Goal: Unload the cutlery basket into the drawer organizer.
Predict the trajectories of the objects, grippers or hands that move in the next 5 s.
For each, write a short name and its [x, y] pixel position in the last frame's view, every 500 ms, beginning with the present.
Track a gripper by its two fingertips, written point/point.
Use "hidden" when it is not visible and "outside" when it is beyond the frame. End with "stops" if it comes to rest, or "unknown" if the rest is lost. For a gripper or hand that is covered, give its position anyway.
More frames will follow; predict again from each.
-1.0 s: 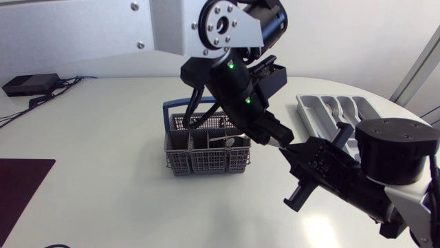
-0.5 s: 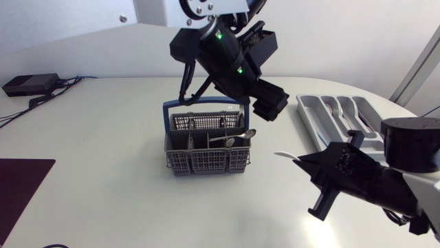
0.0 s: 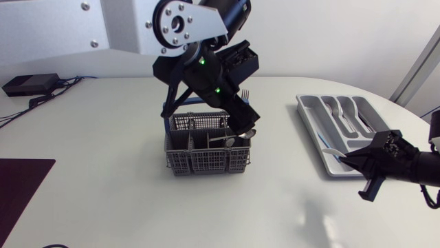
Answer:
white plastic spoon: [340, 155] [361, 155] [383, 154] [379, 161] stops
robot's left gripper: [228, 101]/[250, 128] [222, 107]/[242, 135] [220, 113]/[238, 141] [218, 116]/[235, 145] [218, 118]/[235, 148] [231, 121]/[247, 149] [230, 127]/[247, 151] [224, 128]/[237, 145] [223, 126]/[235, 140] [225, 130]/[235, 142] [225, 131]/[230, 138]
robot's right gripper: [340, 160]/[340, 159] [377, 150]/[377, 149] [377, 160]/[377, 158] [379, 161]/[379, 158] [376, 159]/[382, 143] [351, 170]/[361, 149] [339, 174]/[350, 153] [335, 177]/[347, 155] [333, 179]/[344, 157] stops

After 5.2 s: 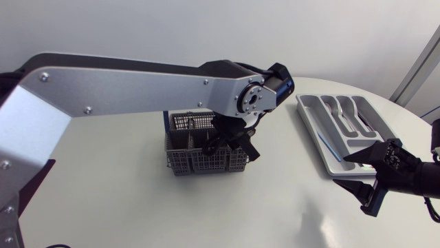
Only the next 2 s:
small metal spoon: hidden [219, 143] [219, 130] hidden [262, 149]
robot's left gripper: [225, 131]/[228, 136] [216, 129]/[216, 129] [218, 115]/[218, 115] [223, 89]/[223, 90] [248, 121]/[248, 121]
robot's right gripper: [331, 183]/[342, 160] [330, 183]/[341, 160] [329, 180]/[341, 157] [325, 179]/[338, 155] [301, 175]/[315, 148]

